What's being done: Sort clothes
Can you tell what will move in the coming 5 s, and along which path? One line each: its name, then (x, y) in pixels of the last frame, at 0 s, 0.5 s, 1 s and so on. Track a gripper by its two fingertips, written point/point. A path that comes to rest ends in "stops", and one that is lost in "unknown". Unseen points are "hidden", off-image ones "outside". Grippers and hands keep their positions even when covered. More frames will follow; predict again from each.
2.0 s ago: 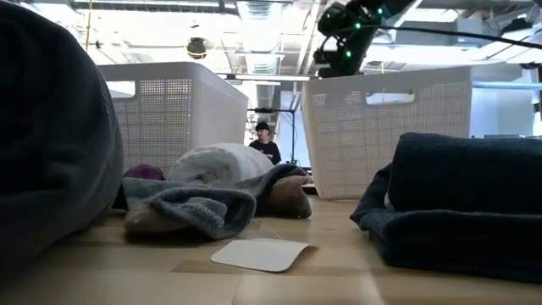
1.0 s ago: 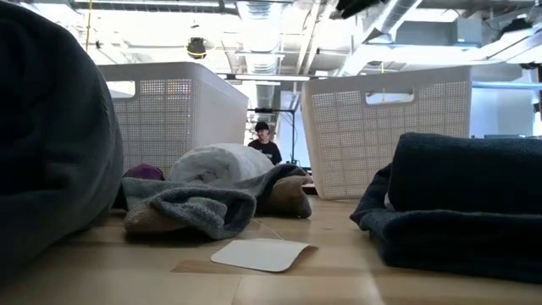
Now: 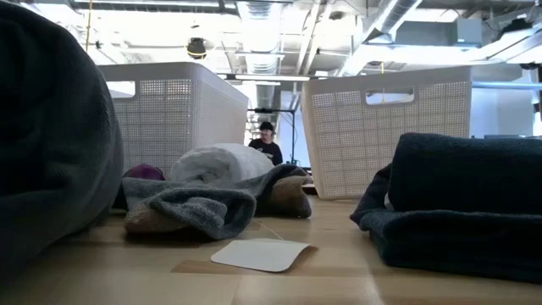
gray sock with tan toe: (268, 191) (268, 191) (269, 192) (270, 194) (272, 195) (268, 145) (263, 95) hidden hidden hidden hidden
robot's left gripper: (176, 6)/outside (165, 56)/(134, 45) (156, 46)/(116, 33) (148, 40)/(104, 25) (148, 39)/(102, 24) (149, 38)/(104, 22) (149, 38)/(104, 22) outside outside outside outside
robot's right gripper: outside outside (346, 86)/(333, 87) (287, 146)/(290, 139) (283, 206)/(286, 190) (283, 198)/(284, 197) (280, 112)/(280, 112) outside outside outside outside

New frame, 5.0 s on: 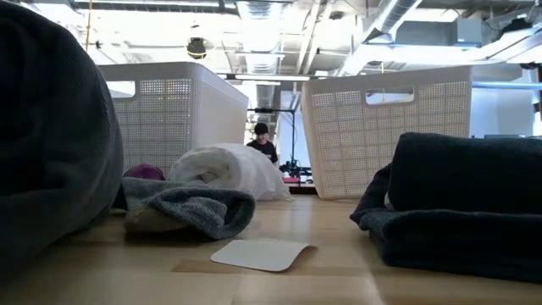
gray sock with tan toe: hidden hidden (211, 1) (193, 19) (187, 45) hidden hidden hidden hidden hidden hidden
robot's left gripper: outside outside outside (188, 12)/(188, 12) (180, 44)/(180, 44) (166, 90)/(167, 92) (165, 94)/(168, 96) (167, 60)/(168, 59) (149, 16)/(140, 9) (114, 1)/outside (101, 37)/(78, 25)
robot's right gripper: outside outside outside outside outside outside outside outside outside outside outside/(320, 17)

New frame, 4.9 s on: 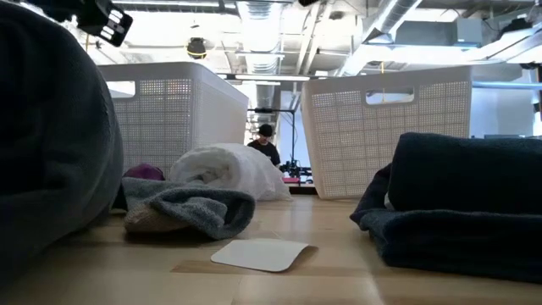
dark navy garment: (459, 206) (459, 206) (459, 206) (459, 208) (456, 205) (433, 187) (367, 97) (357, 21) (320, 6) (267, 8) (213, 10)
robot's left gripper: (104, 32)/(82, 20) (103, 33)/(75, 21) (104, 36)/(68, 24) (94, 62)/(49, 51) (98, 73)/(54, 64) (133, 64)/(99, 58) (161, 35)/(131, 30) (198, 9)/(178, 9) outside outside outside
robot's right gripper: outside/(305, 2) (408, 54)/(393, 70) outside/(506, 45) outside (536, 257)/(507, 227) (451, 205)/(449, 199) (363, 89)/(363, 86) outside outside outside outside

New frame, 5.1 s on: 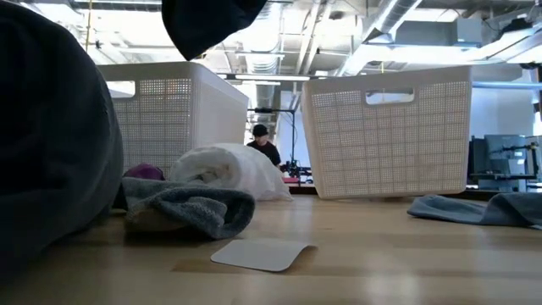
dark navy garment: (209, 10) (218, 13) (238, 10) (227, 14) (216, 18) (203, 19) (181, 9) (159, 12) (162, 45) hidden hidden
robot's left gripper: outside outside outside outside outside outside outside outside (171, 12)/(172, 16) (187, 89)/(187, 93) (185, 146)/(183, 152)

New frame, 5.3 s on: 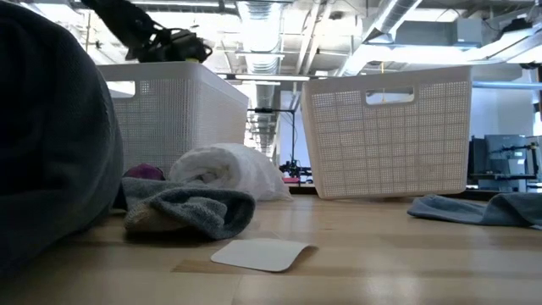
robot's left gripper: (189, 141)/(187, 148) (184, 117)/(183, 120) (183, 126)/(180, 126) (187, 122)/(184, 120) (202, 95)/(205, 95) (215, 49)/(214, 38) (222, 35)/(197, 28) (227, 102)/(190, 114) (229, 150)/(189, 162) (226, 192)/(187, 200) (213, 203)/(209, 203)

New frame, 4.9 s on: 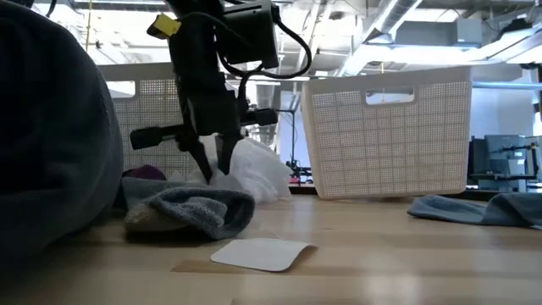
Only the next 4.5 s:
white cloth: (235, 172) (233, 169) (241, 102) (235, 58) (228, 42) (222, 26) (213, 12) (197, 7) (183, 3) (208, 3)
robot's left gripper: (214, 202)/(209, 203) (223, 168)/(219, 169) (237, 53)/(235, 54) outside outside outside outside outside outside outside

